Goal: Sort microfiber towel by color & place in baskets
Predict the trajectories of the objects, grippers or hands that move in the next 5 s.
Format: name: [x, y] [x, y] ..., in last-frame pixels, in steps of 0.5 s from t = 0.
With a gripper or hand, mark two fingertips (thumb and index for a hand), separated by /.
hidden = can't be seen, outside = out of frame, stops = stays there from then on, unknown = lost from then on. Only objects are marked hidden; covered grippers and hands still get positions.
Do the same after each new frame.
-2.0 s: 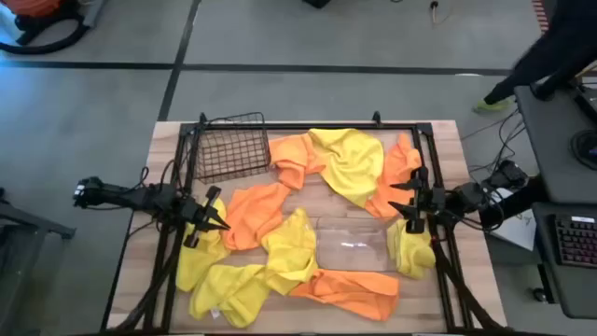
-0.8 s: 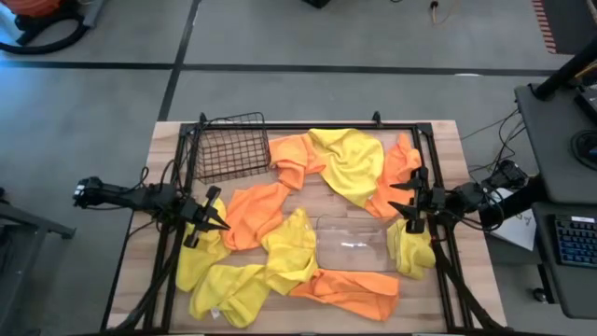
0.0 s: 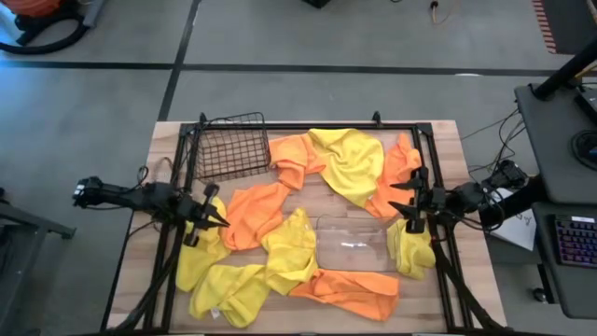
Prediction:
robot's left gripper: [228, 225]/[228, 225] [223, 184]/[223, 184] [226, 201]/[226, 201] [238, 202]/[238, 202] [225, 174]/[225, 175] [221, 185]/[221, 186] [227, 186]/[227, 186] [230, 186]/[230, 186] [239, 187]/[239, 187] [250, 189]/[250, 189] [248, 198]/[248, 198]
robot's right gripper: [384, 204]/[386, 189] [386, 178]/[391, 169] [378, 181]/[383, 171] [373, 184]/[379, 173] [373, 184]/[379, 174] [374, 180]/[380, 170] [341, 200]/[346, 186] [300, 221]/[306, 206] [252, 249]/[255, 232] [230, 237]/[233, 221] [229, 240]/[230, 224]

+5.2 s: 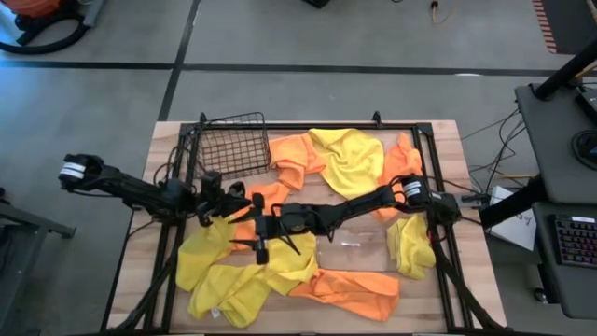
robot's left gripper: [251, 203]/[251, 204] [252, 197]/[252, 197] [245, 202]/[244, 202] [223, 203]/[223, 203] [224, 205]/[223, 206] [222, 203]/[222, 203] [220, 203]/[220, 203] [194, 199]/[194, 200] [227, 210]/[227, 210] [237, 224]/[237, 224] [247, 218]/[247, 218]
robot's right gripper: [229, 237]/[229, 221] [230, 238]/[229, 222] [230, 241]/[228, 226] [231, 249]/[228, 233] [228, 233]/[228, 218] [219, 237]/[218, 222] [213, 239]/[213, 239] [223, 233]/[223, 233] [240, 234]/[240, 228] [261, 249]/[263, 233] [304, 233]/[305, 216]

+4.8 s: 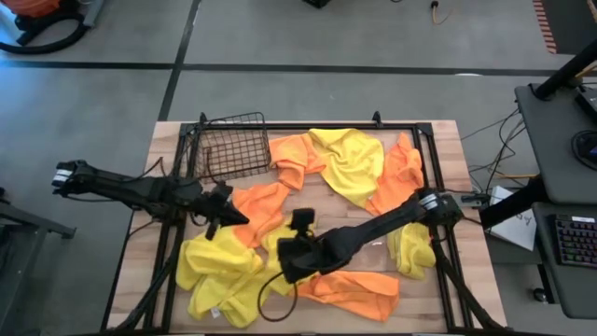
robot's left gripper: [249, 222]/[249, 222] [254, 220]/[254, 220] [255, 226]/[256, 228] [254, 224]/[255, 231] [261, 225]/[262, 233] [264, 221]/[264, 229] [265, 209]/[265, 217] [266, 206]/[266, 214] [266, 202]/[267, 210] stops
robot's right gripper: [288, 242]/[289, 225] [319, 212]/[322, 195] [332, 203]/[338, 186] [343, 207]/[353, 192] [352, 183]/[365, 173] [353, 171]/[366, 162] [343, 173]/[354, 163] [341, 172]/[350, 164] [345, 170]/[345, 170] [348, 143]/[348, 143] [351, 154]/[352, 153]

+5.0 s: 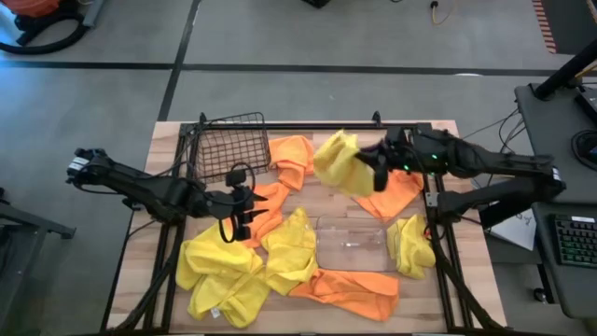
yellow microfiber towel: [343, 164] [353, 245] [350, 235] [347, 238] [347, 239] [349, 242] stops
passerby's left hand: outside outside outside outside outside [529, 73]/[533, 80] [463, 75]/[467, 79] [316, 43]/[322, 51] [267, 24]/[273, 31] outside outside
robot's left gripper: [267, 201]/[268, 209] [264, 198]/[266, 206] [264, 208]/[265, 216] [262, 220]/[262, 228] [261, 220]/[261, 229] [264, 224]/[265, 232] [265, 228]/[266, 235] [266, 230]/[268, 237] [259, 234]/[261, 242] [263, 221]/[265, 227] [264, 205]/[271, 215]
robot's right gripper: [351, 154]/[352, 153] [352, 221]/[352, 221] [351, 230]/[351, 230] [354, 236]/[354, 236] [356, 241]/[360, 232] [361, 242]/[367, 226] [350, 218]/[353, 211] [338, 237]/[338, 237] [340, 237]/[341, 236] stops

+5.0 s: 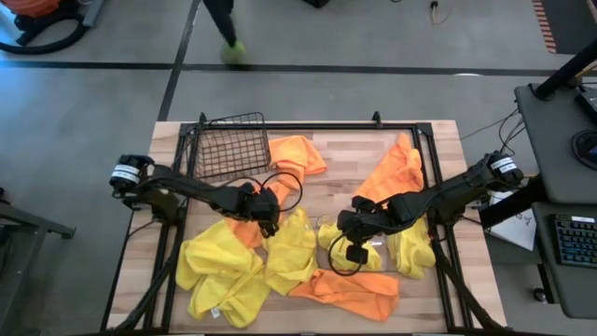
orange microfiber towel: [255, 216] [255, 216] [255, 209] [257, 182] [252, 150] [227, 119] [240, 146] [236, 153] stops
robot's left gripper: [264, 205]/[271, 215] [265, 202]/[273, 213] [266, 207]/[266, 207] [262, 192]/[262, 193] [244, 142]/[244, 142] [222, 110]/[222, 110] [236, 135]/[236, 135] [228, 142]/[228, 142] [223, 143]/[230, 149] [226, 139]/[238, 151] [245, 164]/[251, 179]
robot's right gripper: [342, 235]/[342, 234] [341, 241]/[341, 241] [340, 248]/[340, 248] [339, 245]/[339, 245] [336, 234]/[336, 234] [335, 231]/[336, 230] [336, 231]/[336, 231] [335, 232]/[336, 231] [335, 231]/[335, 231] [338, 213]/[338, 212] [350, 184]/[351, 183]

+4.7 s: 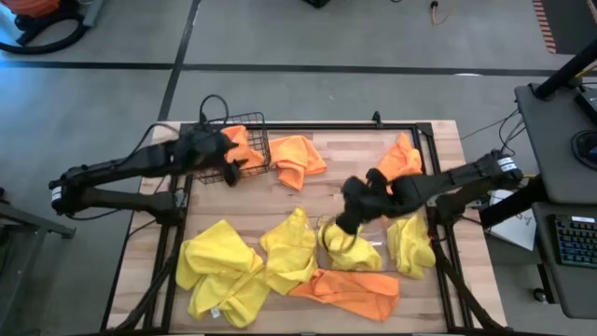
yellow microfiber towel: [410, 245] [410, 245] [410, 245] [410, 245] [410, 245] [410, 245] [410, 245] [410, 244] [409, 243] [400, 244] [378, 246]
robot's left gripper: [239, 146]/[248, 159] [248, 175]/[252, 190] [252, 181]/[256, 197] [252, 182]/[256, 197] [253, 182]/[256, 198] [253, 183]/[257, 198] [255, 185]/[259, 200] stops
robot's right gripper: [344, 198]/[344, 197] [356, 182]/[356, 182] [378, 200]/[378, 199] [388, 218]/[396, 211] [413, 258]/[420, 247] [417, 280]/[421, 268] [411, 279]/[417, 269] [413, 269]/[417, 263] [418, 260]/[418, 260] [412, 255]/[412, 255] [400, 233]/[400, 233]

